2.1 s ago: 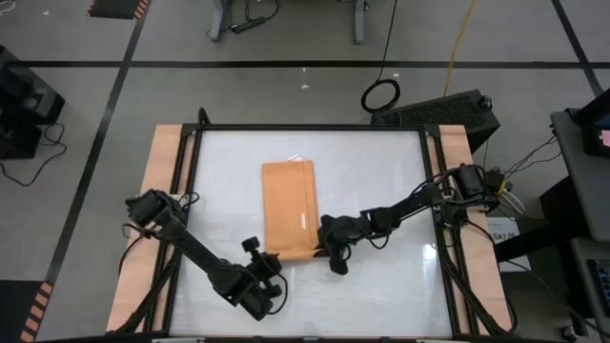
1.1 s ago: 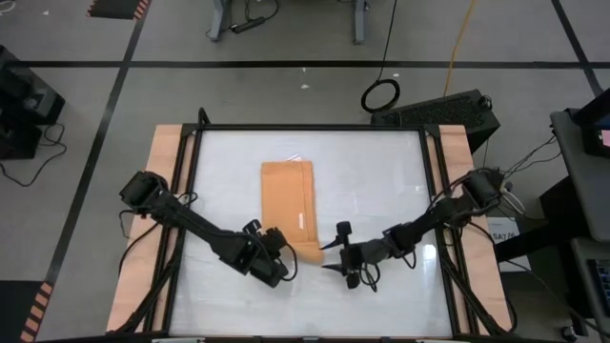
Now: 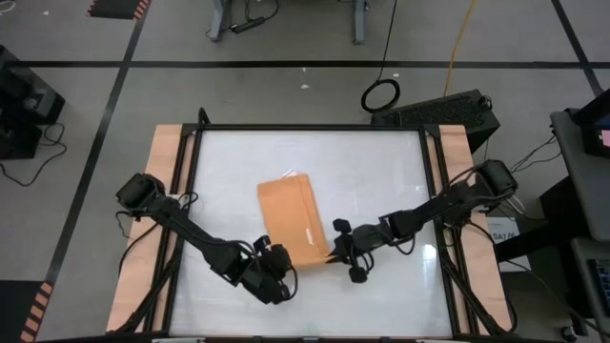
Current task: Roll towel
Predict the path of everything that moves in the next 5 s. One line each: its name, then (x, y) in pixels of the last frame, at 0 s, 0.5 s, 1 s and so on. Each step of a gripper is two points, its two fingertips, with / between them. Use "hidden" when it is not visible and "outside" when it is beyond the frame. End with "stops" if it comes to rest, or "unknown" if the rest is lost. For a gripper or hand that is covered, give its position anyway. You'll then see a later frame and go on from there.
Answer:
robot's left gripper: (290, 266)/(290, 267) (291, 278)/(292, 279) (291, 275)/(291, 276) (288, 265)/(293, 277) (289, 267)/(292, 279) (286, 270)/(287, 270) (282, 267)/(282, 267) stops
robot's right gripper: (325, 261)/(325, 261) (331, 269)/(331, 269) (328, 265)/(328, 264) (327, 261)/(327, 261) (327, 261)/(327, 261) (326, 261)/(326, 261) (326, 258)/(324, 249) (339, 274)/(331, 260) (326, 272)/(320, 258) (325, 270)/(318, 251) (327, 266)/(321, 249)

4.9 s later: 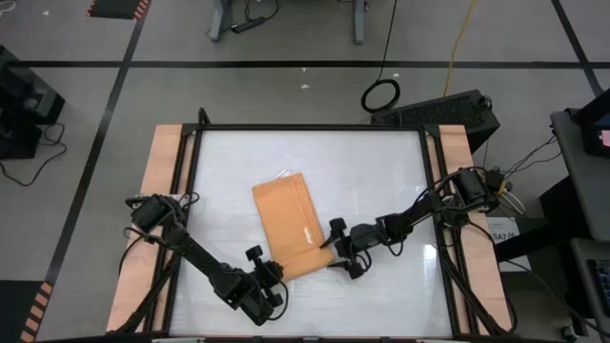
orange towel: (291, 226) (291, 227) (291, 229) (291, 229) (292, 229) (297, 223) (297, 222) (298, 219) (298, 215) stops
robot's left gripper: (282, 266)/(282, 267) (282, 265)/(283, 265) (281, 270)/(285, 282) (286, 273)/(290, 289) (282, 267)/(286, 279) (280, 266)/(280, 267) (282, 263)/(283, 265) (281, 256)/(282, 259) (282, 249)/(283, 251) stops
robot's right gripper: (326, 266)/(320, 249) (326, 265)/(321, 251) (325, 261)/(323, 255) (325, 261)/(323, 256) (325, 262)/(323, 257) (326, 260)/(324, 254) (326, 261)/(323, 253) (325, 251)/(325, 249) (328, 241)/(328, 240) (327, 238)/(327, 235) (333, 241)/(332, 229)

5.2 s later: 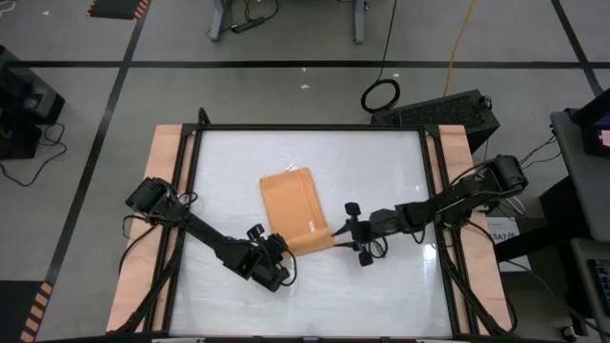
orange towel: (295, 212) (295, 212) (293, 212) (293, 212) (293, 212) (293, 212) (292, 214) (292, 216) (291, 218) (285, 228) (278, 234)
robot's left gripper: (282, 245)/(283, 247) (282, 246)/(283, 248) (282, 245)/(285, 251) (287, 237)/(293, 250) (279, 240)/(280, 241) (274, 243)/(279, 252) (276, 240)/(287, 255) (284, 243)/(289, 252) (284, 254)/(286, 257) (280, 265)/(282, 268) (273, 273)/(274, 276)
robot's right gripper: (333, 245)/(331, 236) (321, 239)/(321, 239) (319, 234)/(319, 234) (319, 235)/(319, 235) (319, 236)/(319, 236) (319, 236)/(319, 236) (319, 236)/(319, 236) (319, 236)/(319, 236) (338, 254)/(335, 246) (321, 264)/(315, 246) (313, 266)/(306, 247)

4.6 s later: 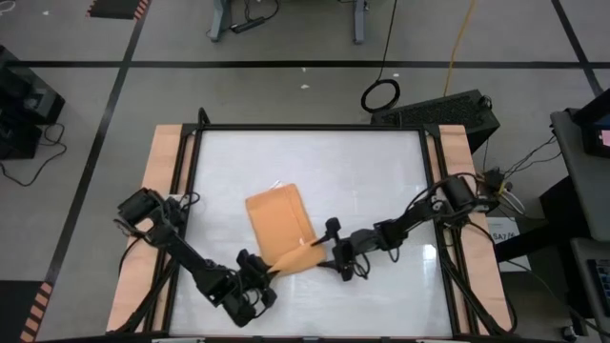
orange towel: (283, 231) (276, 235) stops
robot's left gripper: (278, 267)/(280, 270) (272, 273)/(274, 276) (270, 274)/(274, 281) (275, 258)/(280, 270) (278, 268)/(281, 274) (268, 268)/(269, 270) (267, 270)/(268, 272) (267, 271)/(268, 273) (267, 271)/(268, 273) (270, 276)/(273, 287) (267, 269)/(273, 288)
robot's right gripper: (317, 264)/(312, 246) (313, 266)/(306, 247) (311, 268)/(304, 250) (312, 268)/(305, 250) (313, 268)/(306, 250) (314, 268)/(306, 250) (313, 266)/(306, 247) (311, 275)/(300, 253) (303, 276)/(294, 255) stops

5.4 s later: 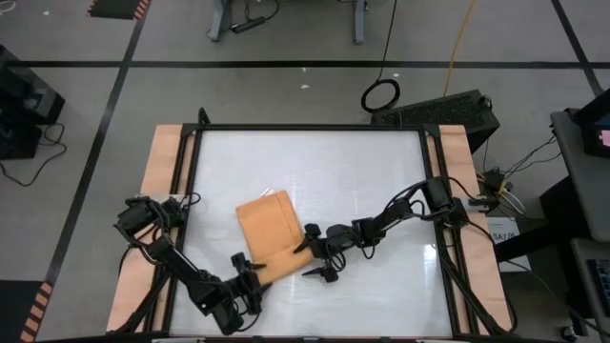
orange towel: (274, 237) (273, 235) (271, 239) (270, 238) (275, 226) (299, 223) (304, 227) (304, 228) (298, 230) (303, 224) (297, 236)
robot's left gripper: (266, 265)/(271, 283) (265, 268)/(268, 276) (263, 274)/(265, 280) (266, 273)/(268, 280) (279, 248)/(282, 254) (284, 240)/(287, 246) (289, 258)/(292, 266) (291, 243)/(298, 262) (298, 260)/(299, 262) (294, 244)/(294, 244) (284, 269)/(284, 270)
robot's right gripper: (303, 273)/(296, 252) (304, 266)/(297, 244) (304, 269)/(299, 256) (300, 251)/(300, 250) (307, 238)/(307, 237) (334, 234)/(334, 234) (337, 247)/(337, 247) (336, 247)/(336, 246) (337, 240)/(337, 240) (335, 248)/(335, 248) (329, 249)/(329, 248)

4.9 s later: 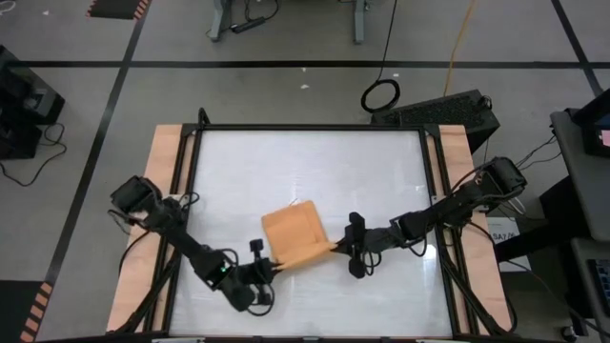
orange towel: (297, 235) (295, 239) (297, 245) (298, 245) (299, 244) (299, 242) (300, 241) (303, 245) stops
robot's left gripper: (287, 266)/(287, 267) (283, 269)/(283, 271) (267, 254)/(272, 265) (272, 236)/(275, 241) (276, 246)/(278, 252) (283, 262)/(290, 279) (297, 262)/(298, 263) (304, 264)/(304, 264) (293, 264)/(294, 265) stops

